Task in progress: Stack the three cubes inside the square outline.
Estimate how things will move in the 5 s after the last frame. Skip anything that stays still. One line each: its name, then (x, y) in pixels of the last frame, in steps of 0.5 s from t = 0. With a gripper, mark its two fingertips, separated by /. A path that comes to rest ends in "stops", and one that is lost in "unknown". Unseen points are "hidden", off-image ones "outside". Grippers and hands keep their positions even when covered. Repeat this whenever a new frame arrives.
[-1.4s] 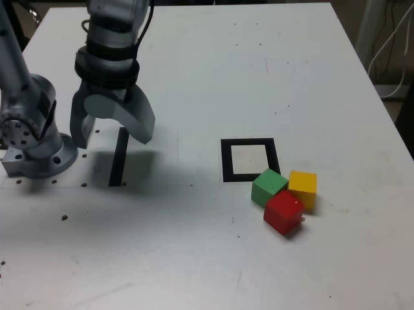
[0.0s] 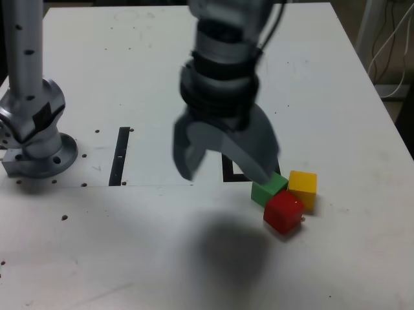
red cube: (283, 212) (283, 212) (283, 212) (283, 211) (281, 211) (279, 210) (272, 200) (259, 177) (246, 154) (241, 140) (246, 144)
green cube: (269, 189) hidden hidden hidden hidden hidden hidden hidden hidden (275, 186) (280, 187)
gripper: (262, 192)/(197, 167) (301, 224)/(233, 197) (316, 244)/(249, 218) (315, 245)/(253, 220) (303, 237)/(256, 217) (274, 226)/(264, 222) (275, 222)/(266, 219) (252, 161)/(243, 158) (230, 139)/(222, 138) (243, 159)/(236, 157) (245, 154)/(237, 153)

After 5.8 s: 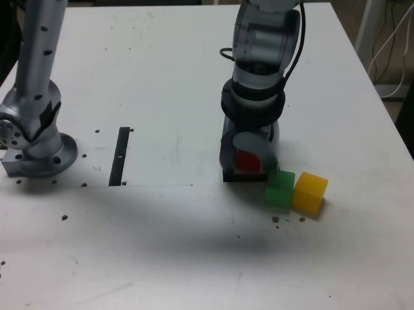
yellow cube: (309, 193) (309, 193) (309, 193) (309, 193) (309, 193) (309, 193) (309, 193) (309, 193) (309, 193) (314, 201) (313, 196)
green cube: (279, 189) (279, 189) (279, 189) (279, 189) (279, 189) (279, 189) (277, 191) (274, 193) (272, 195) (267, 200) (266, 201)
gripper: (288, 171)/(236, 163) (292, 159)/(234, 152) (308, 142)/(242, 134) (364, 183)/(292, 161) (344, 187)/(289, 151) (352, 197)/(299, 156) (352, 199)/(302, 158) (355, 203)/(308, 165) (336, 206)/(302, 178) (318, 206)/(305, 194) (311, 195)/(305, 190)

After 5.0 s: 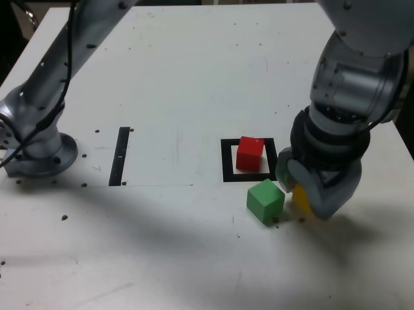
yellow cube: (313, 196) (295, 152) (240, 115) (238, 123) (246, 131) (250, 134) (253, 135) (254, 136) (254, 136) hidden hidden
gripper: (311, 195)/(305, 190) (297, 152)/(290, 148) (234, 114)/(227, 112) (235, 127)/(228, 125) (242, 134)/(236, 133) (268, 143)/(242, 137) (299, 146)/(241, 133) (287, 139)/(227, 124) (287, 147)/(220, 138) (304, 192)/(238, 185) (290, 216)/(237, 205)

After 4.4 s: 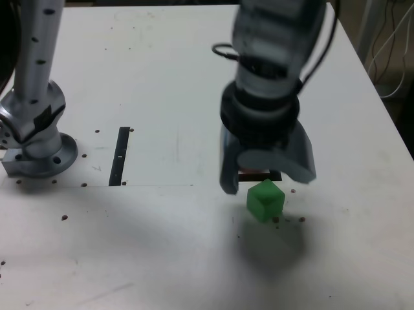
green cube: (266, 201) (266, 201) (266, 202) (266, 197) (265, 170) (250, 115) (240, 105) (251, 114) (256, 117) stops
gripper: (301, 185)/(235, 179) (293, 215)/(237, 204) (274, 212)/(240, 205) (268, 213)/(250, 209) (272, 176)/(252, 173) (255, 106)/(235, 103) (247, 117)/(229, 112) (259, 123)/(240, 118) (278, 129)/(245, 120) (296, 135)/(236, 116) (274, 97)/(210, 83)

